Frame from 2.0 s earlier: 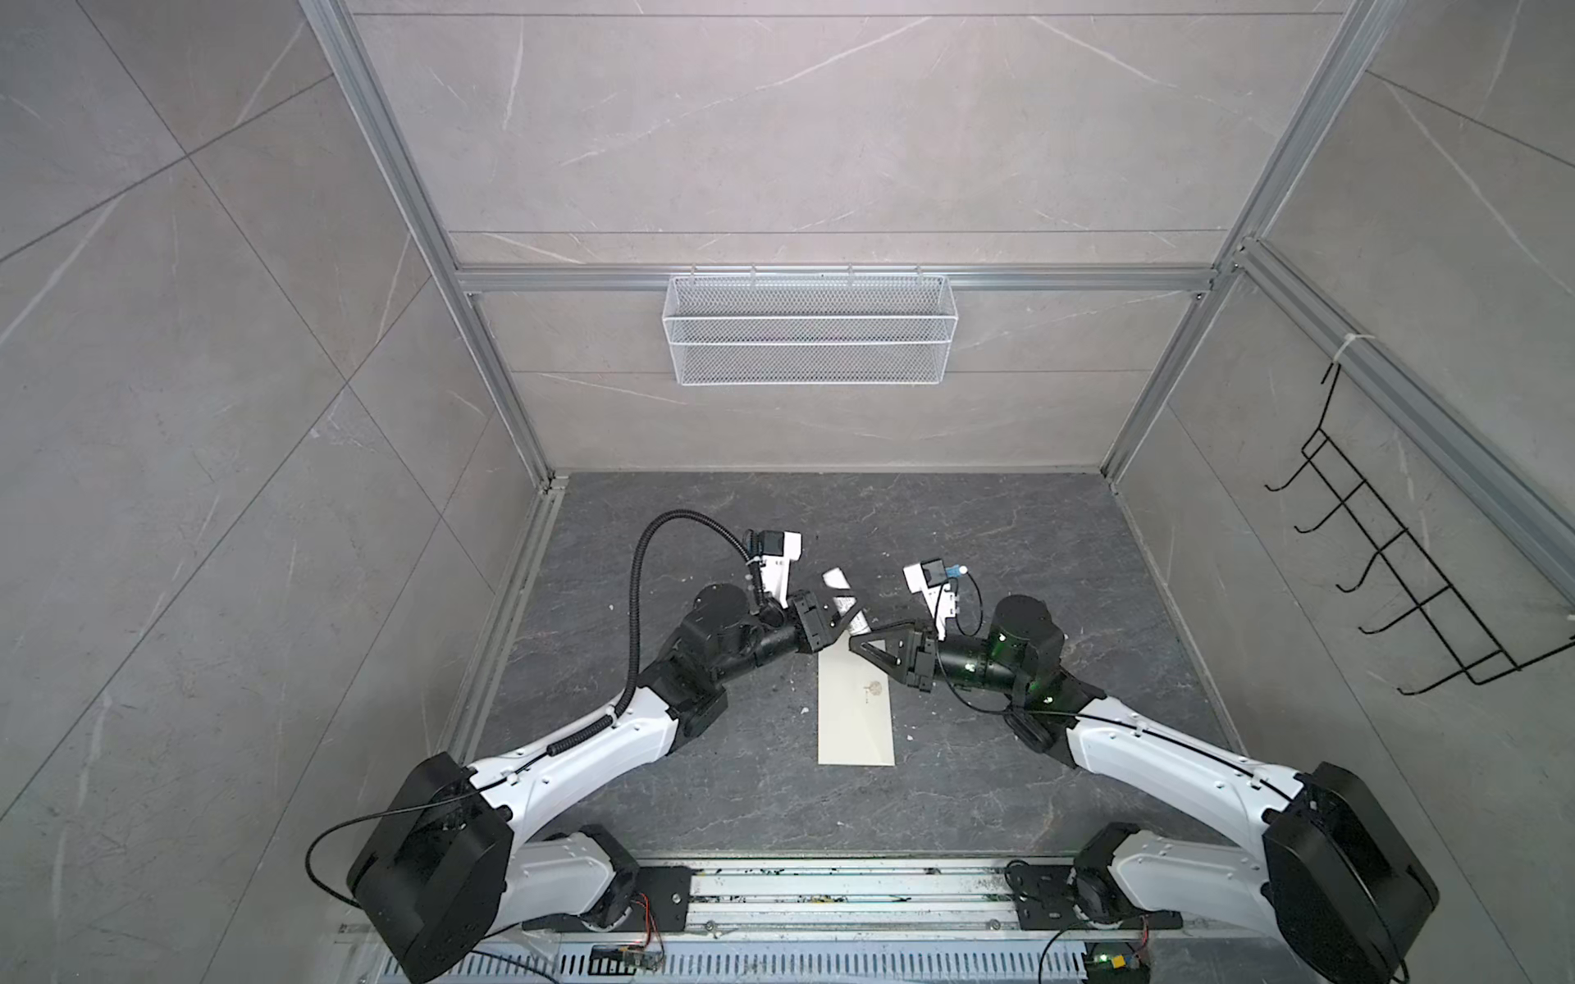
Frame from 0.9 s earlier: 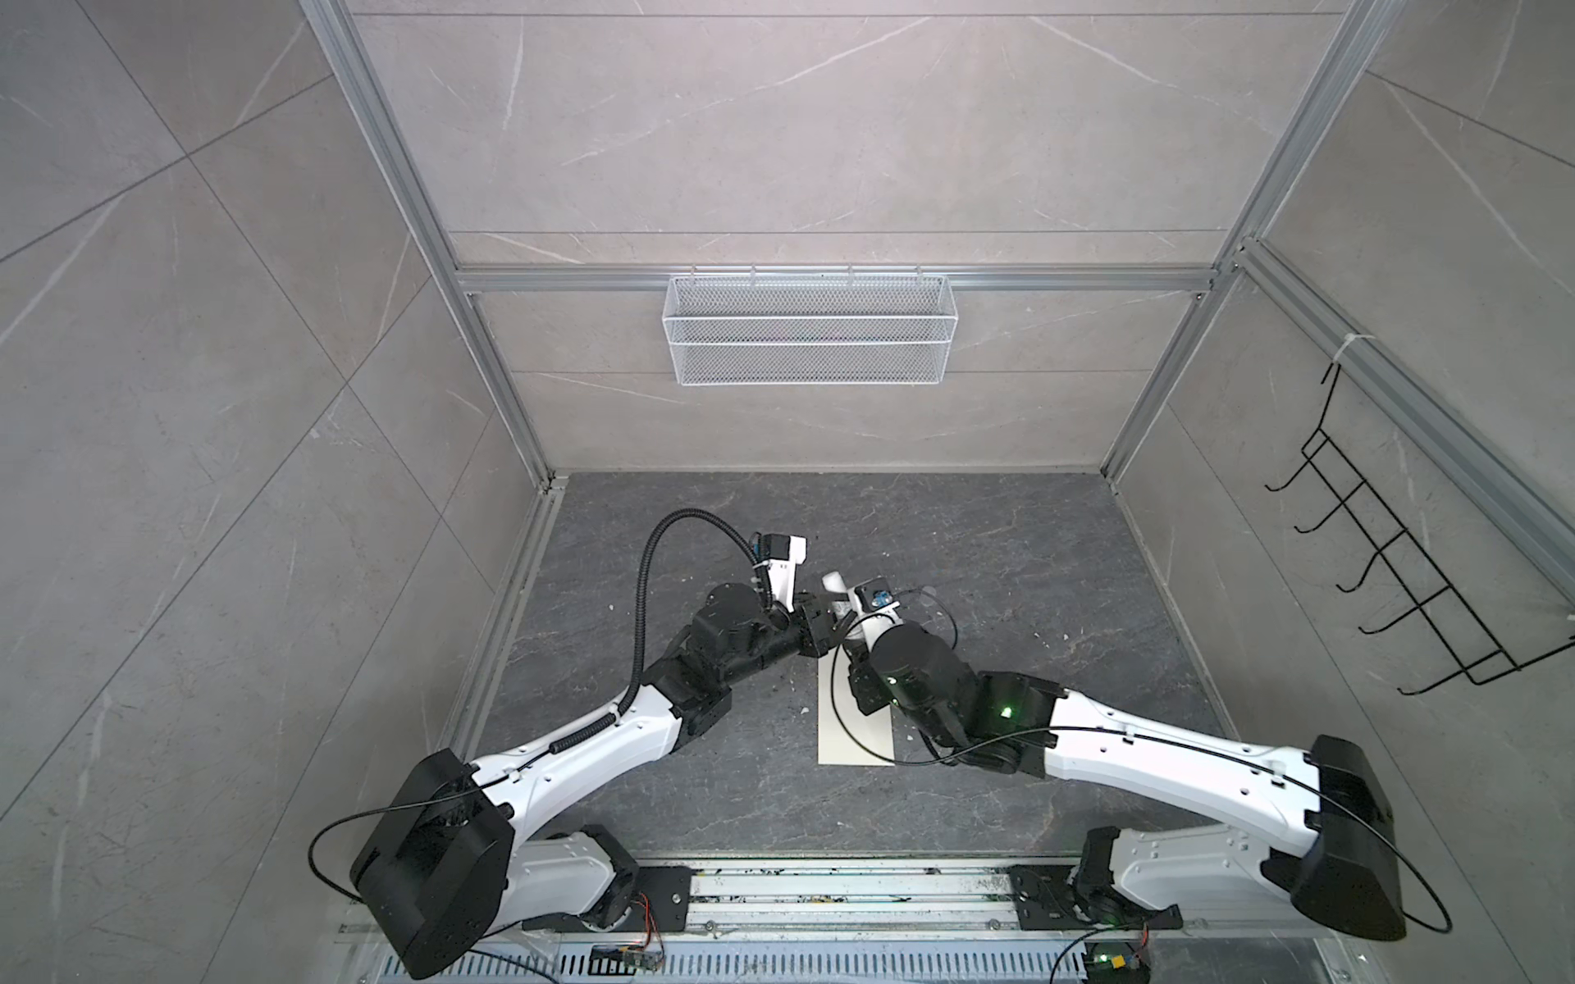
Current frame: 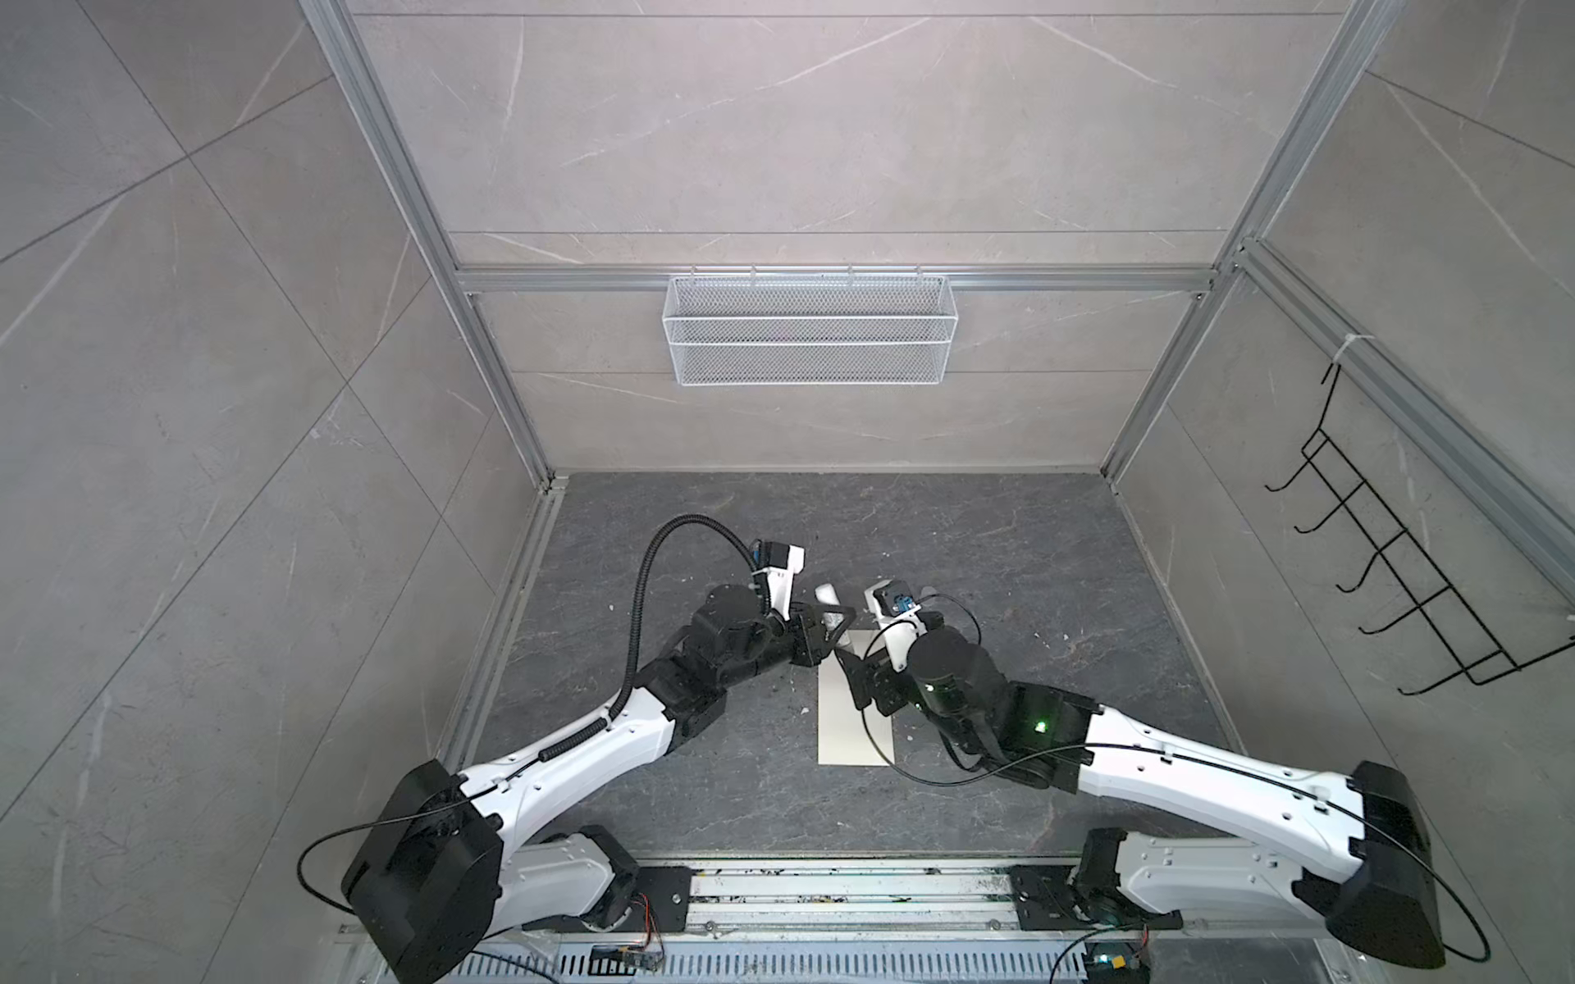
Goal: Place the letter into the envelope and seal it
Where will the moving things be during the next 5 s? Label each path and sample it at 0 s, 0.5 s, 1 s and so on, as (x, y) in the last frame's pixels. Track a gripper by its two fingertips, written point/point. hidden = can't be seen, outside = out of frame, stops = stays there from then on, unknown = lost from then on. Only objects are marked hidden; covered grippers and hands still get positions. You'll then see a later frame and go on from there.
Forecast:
white glue stick: (834, 617) (849, 622) (851, 618) (851, 615) (837, 617) (829, 626) (823, 646) (822, 666) stops
robot's left gripper: (843, 613)/(854, 614) (860, 618)/(869, 621) (867, 611)/(875, 615) (866, 608)/(873, 612) (844, 609)/(854, 611) (841, 615)/(850, 609) (825, 653)/(836, 647) stops
robot's right gripper: (836, 649)/(893, 617) (849, 664)/(876, 630) (850, 654)/(858, 636) (847, 650)/(851, 641) (873, 646)/(893, 629) (895, 646)/(928, 623) (889, 665)/(898, 664) (868, 685)/(869, 685) (855, 681)/(856, 681) stops

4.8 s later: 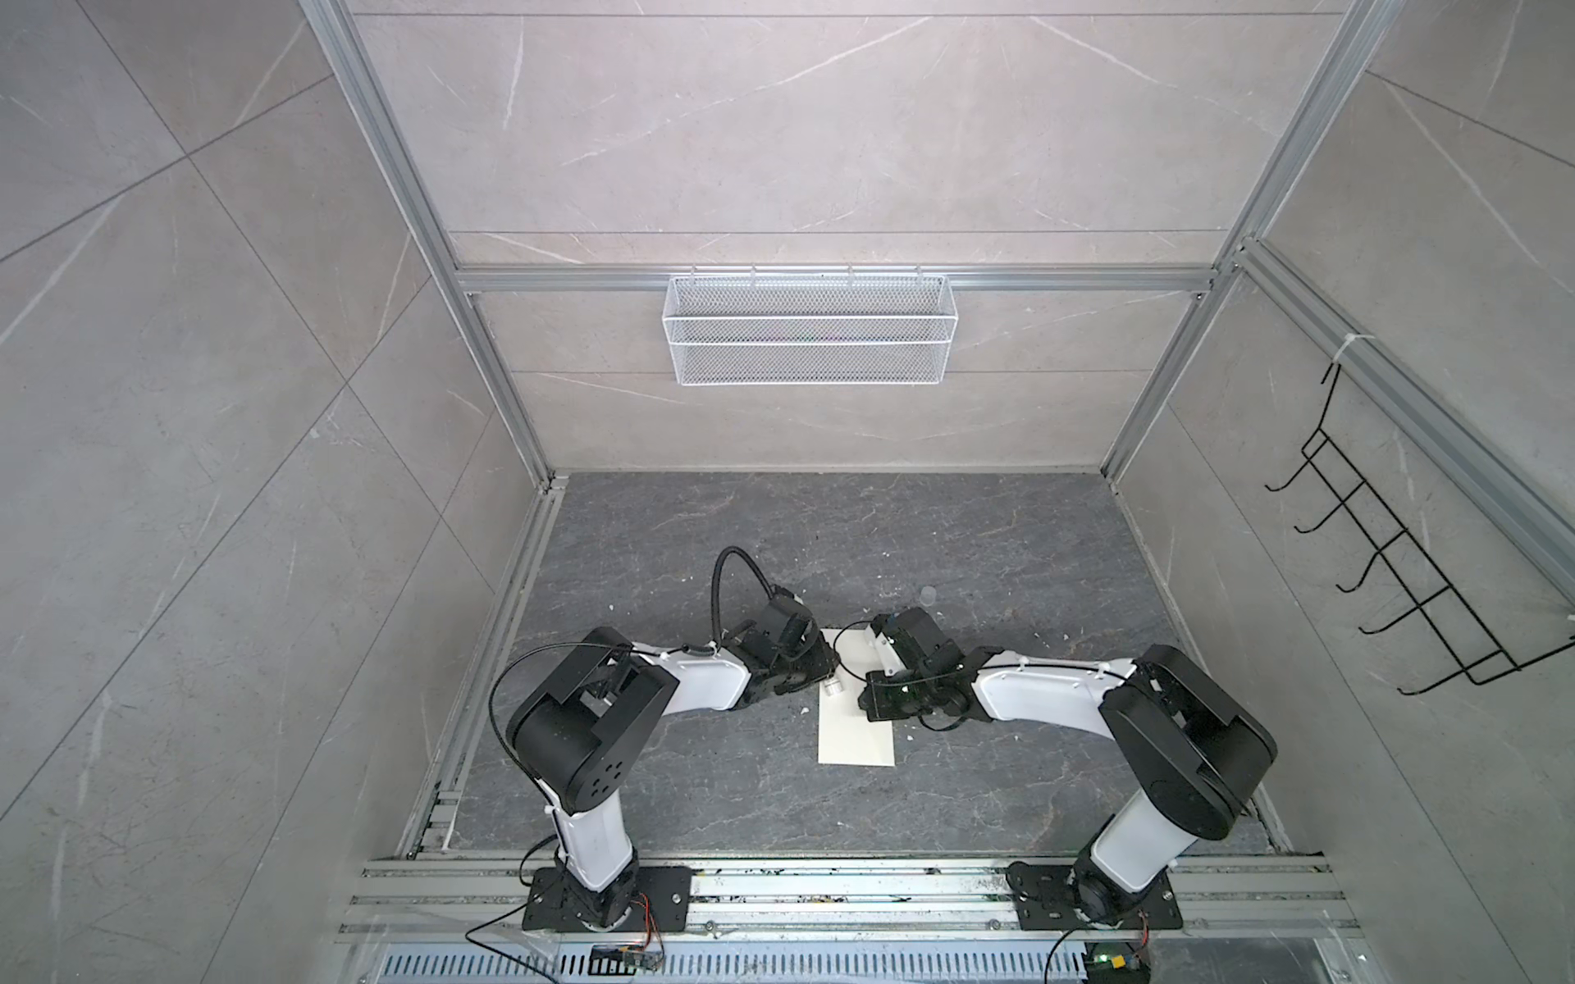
white glue stick: (824, 664) (824, 664) (824, 664) (822, 662) (822, 662) (823, 652) (829, 629) (837, 608) stops
robot's left gripper: (825, 663)/(836, 658) (824, 662)/(836, 657) (823, 661)/(835, 656) (823, 660)/(834, 655) (823, 660)/(834, 655) (823, 656)/(834, 651) (833, 621)/(844, 616) (842, 604)/(852, 599) stops
robot's right gripper: (861, 704)/(862, 704) (853, 690)/(854, 690) (870, 714)/(871, 714) (859, 704)/(860, 704) (861, 671)/(862, 671) (867, 665)/(874, 665) (865, 631)/(891, 627) (852, 637)/(868, 632) (846, 642)/(853, 639) stops

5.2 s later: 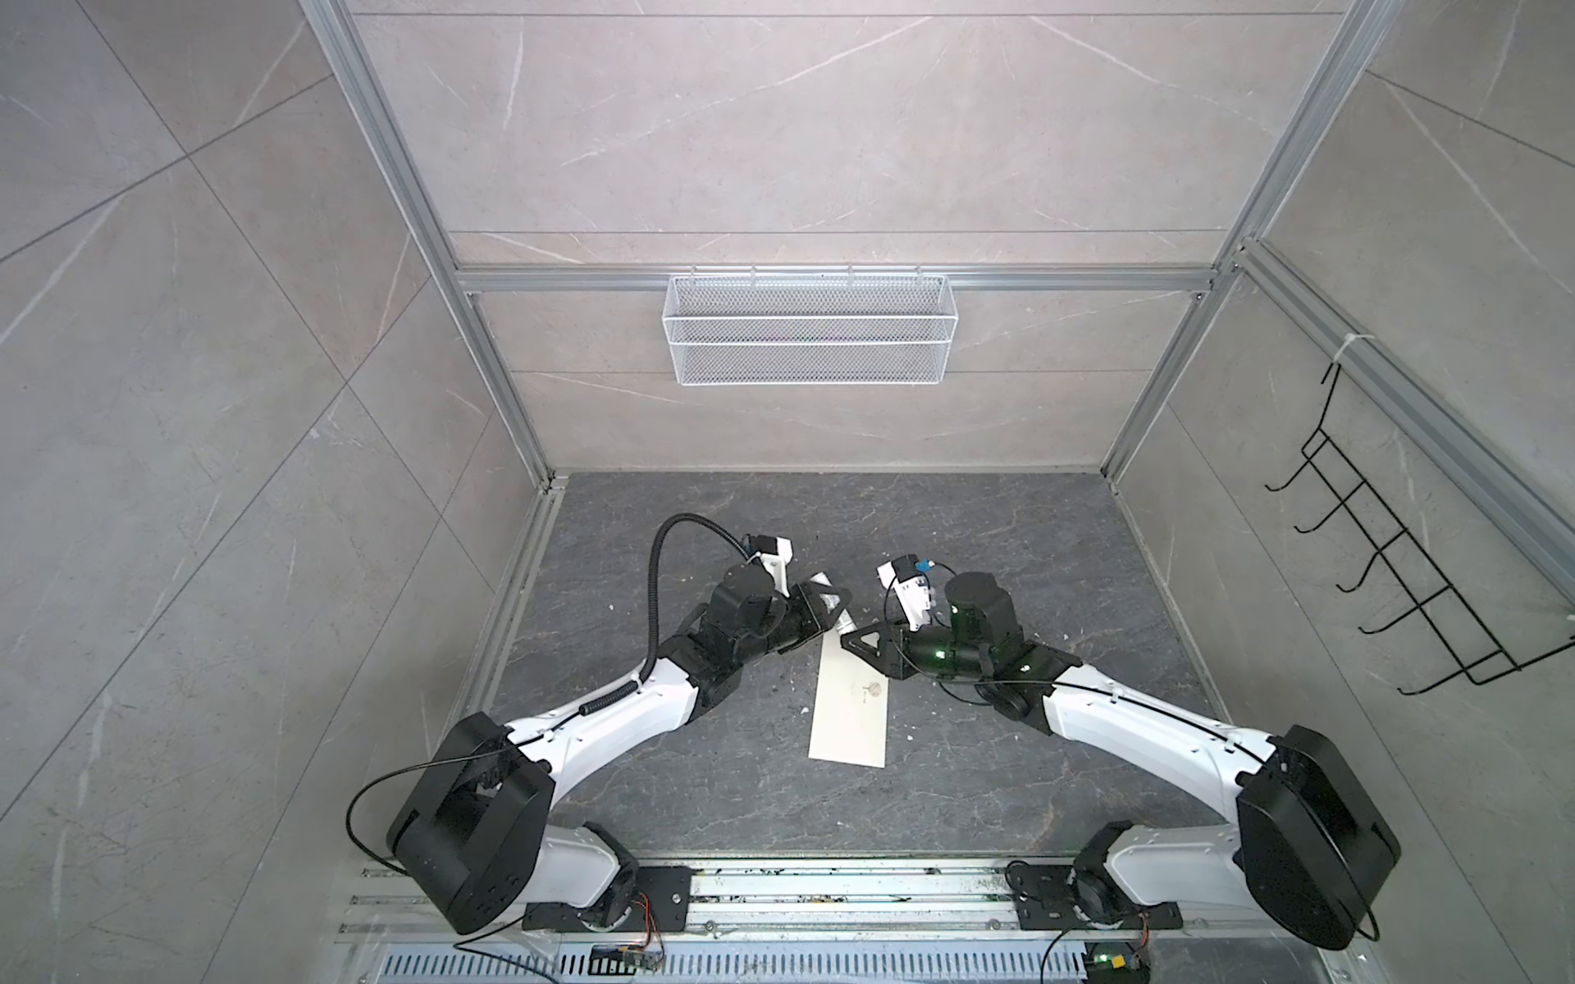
robot's right gripper: (843, 640)/(849, 638) (841, 640)/(852, 637) (842, 636)/(850, 634) (839, 637)/(850, 633) (840, 635)/(853, 628) (828, 641)/(860, 623) (833, 641)/(857, 629) (841, 635)/(849, 632) (838, 635)/(850, 630) (837, 635)/(851, 628) (856, 634)/(889, 615)

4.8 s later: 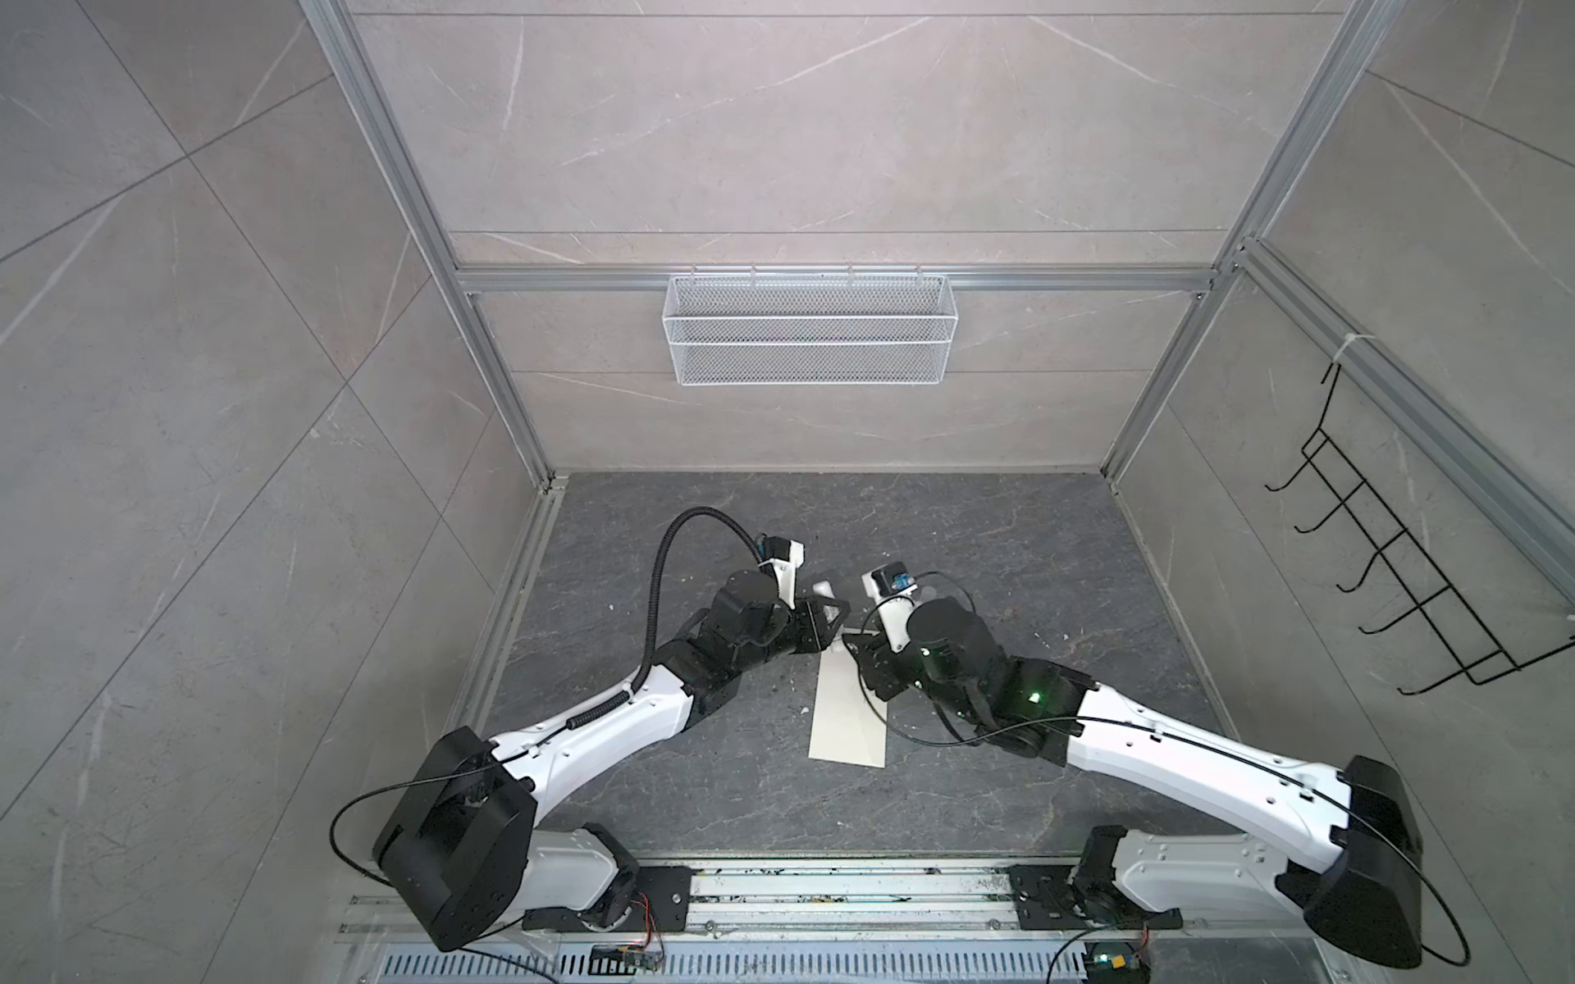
robot's left gripper: (836, 610)/(848, 608) (833, 622)/(845, 630) (843, 636)/(853, 650) (840, 630)/(851, 641) (841, 602)/(852, 602) (843, 605)/(852, 601) (849, 606)/(858, 602) (850, 608)/(858, 603) (849, 606)/(858, 602) (845, 595)/(853, 590) (843, 601)/(854, 604)

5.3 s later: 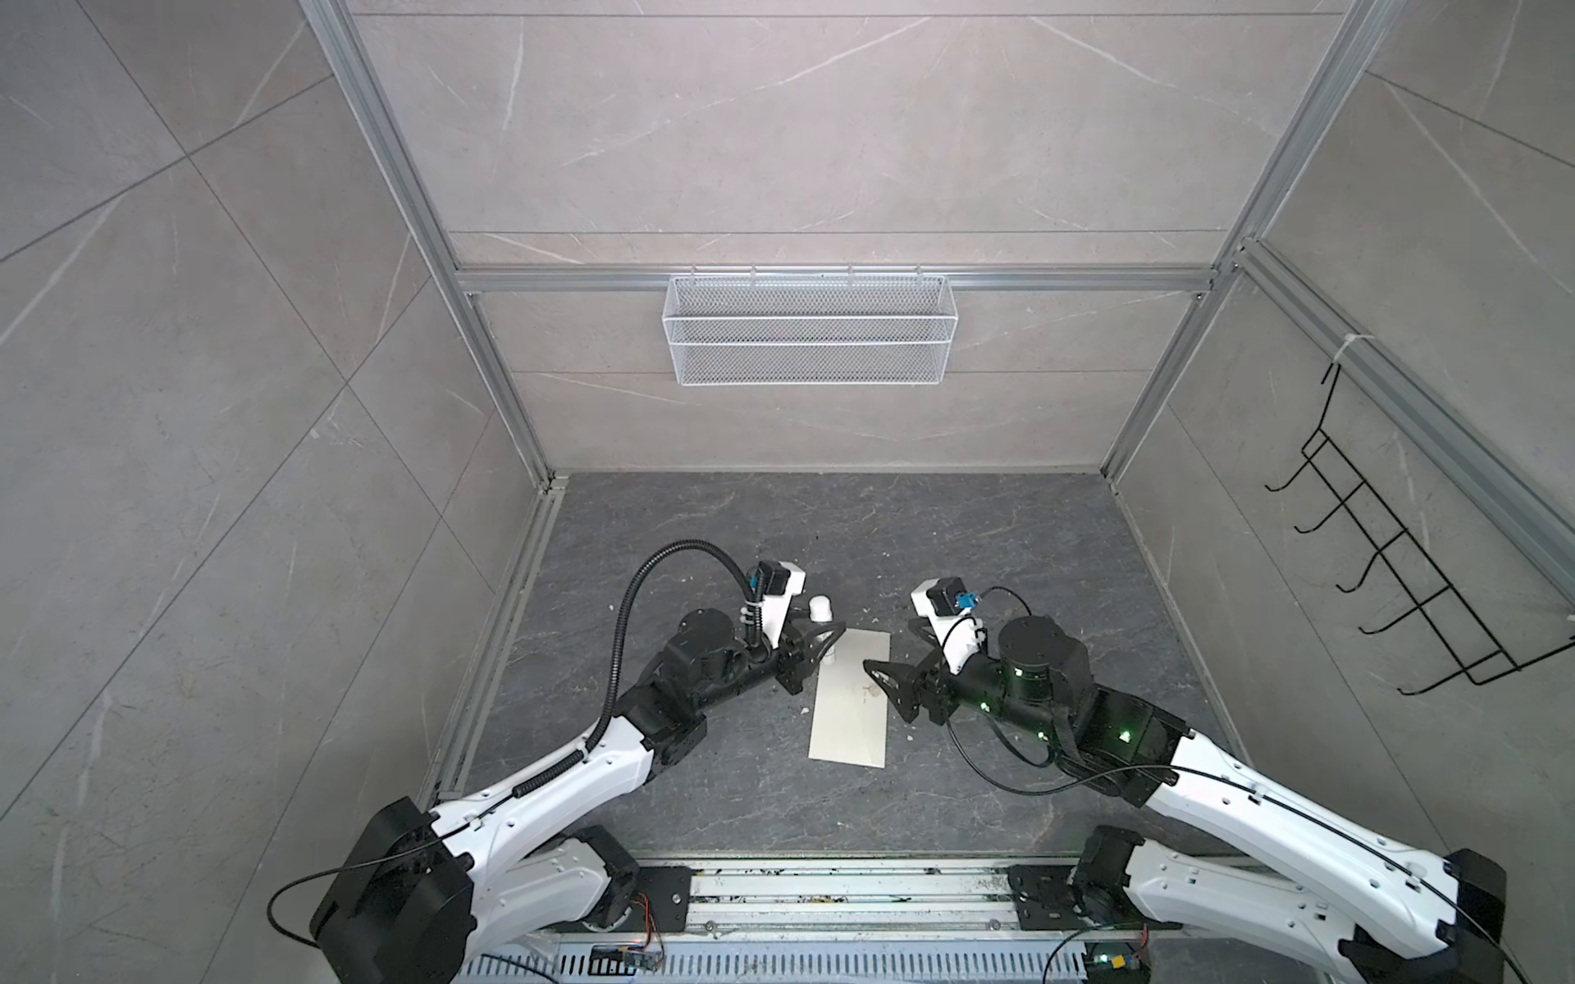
white glue stick: (822, 622) (827, 628) (840, 640) (842, 640) (844, 642) (846, 646) (849, 649) (856, 654) (864, 661) stops
robot's left gripper: (832, 615)/(843, 624) (836, 617)/(846, 629) (846, 633)/(856, 647) (848, 632)/(858, 646) (848, 636)/(858, 649) (845, 627)/(867, 654) (852, 639)/(862, 652) (854, 649)/(864, 660) (870, 665)/(880, 677) stops
robot's right gripper: (865, 663)/(907, 625) (847, 666)/(887, 629) (828, 632)/(867, 605) (823, 631)/(845, 616) (829, 629)/(839, 622) (838, 623)/(849, 617) (831, 628)/(858, 613) (895, 572)/(947, 563) (916, 568)/(961, 573) (909, 585)/(940, 586) (917, 596)/(939, 596)

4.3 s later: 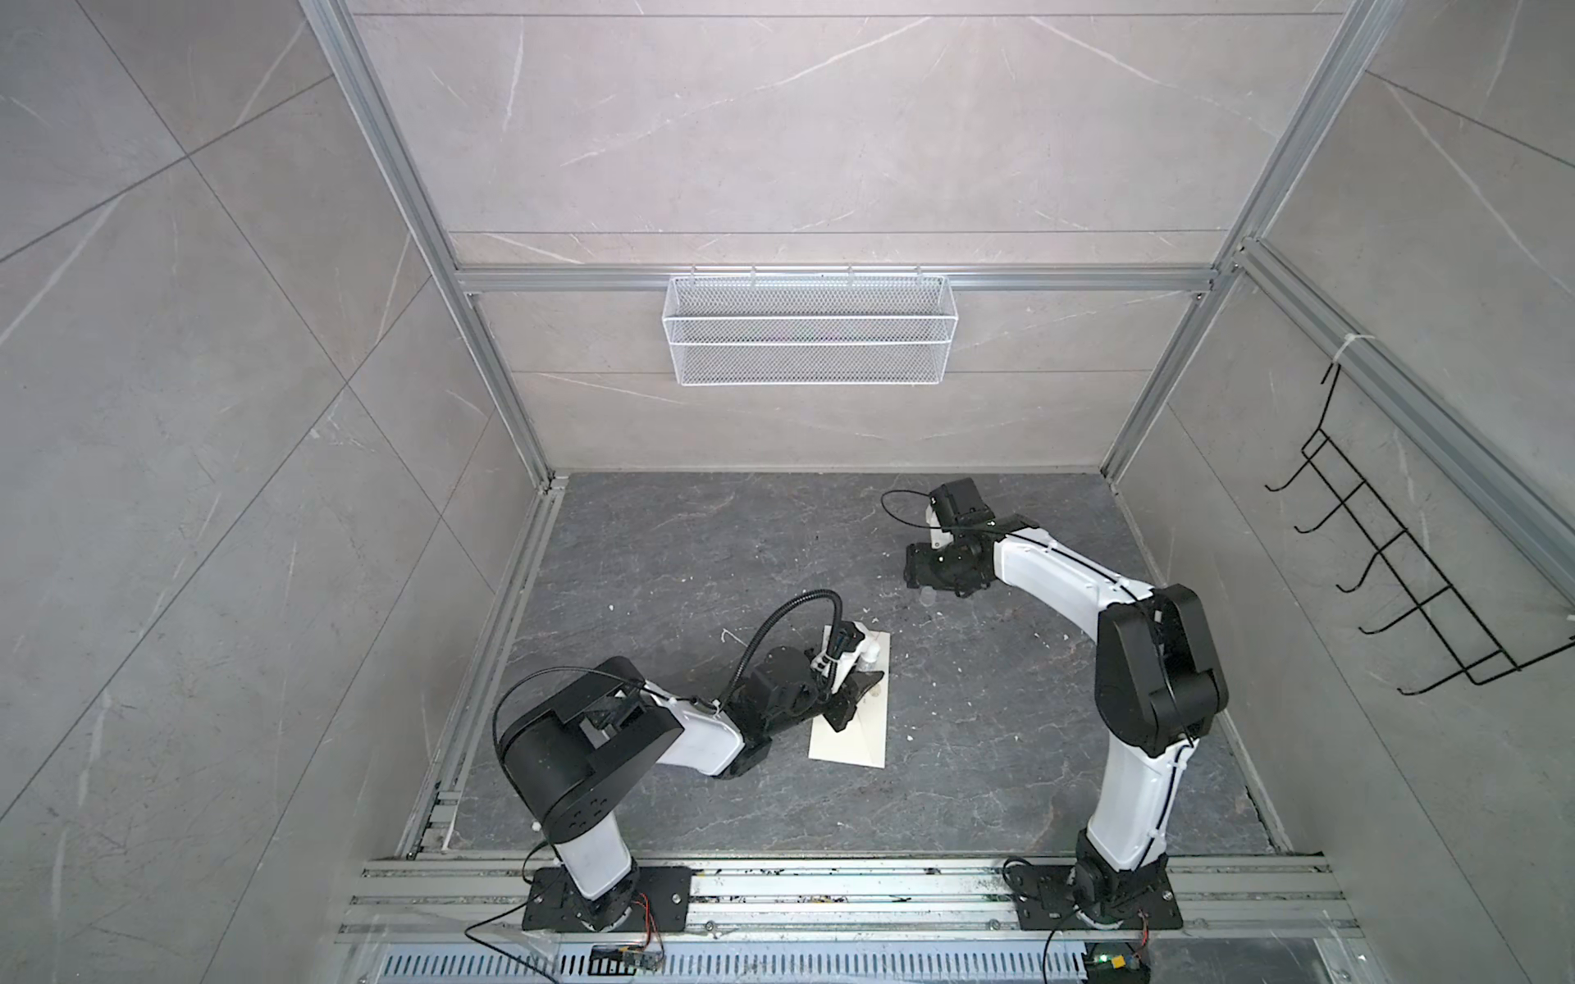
clear glue cap: (928, 598) (928, 598) (928, 598) (928, 598) (927, 594) (920, 585) (896, 622) (880, 646) stops
robot's right gripper: (906, 576)/(942, 578) (915, 593)/(941, 593) (917, 593)/(938, 593) (921, 592)/(935, 592) (925, 587)/(938, 587) (917, 587)/(928, 586) (884, 640)/(894, 636) (877, 647)/(888, 643) (874, 650)/(884, 646) stops

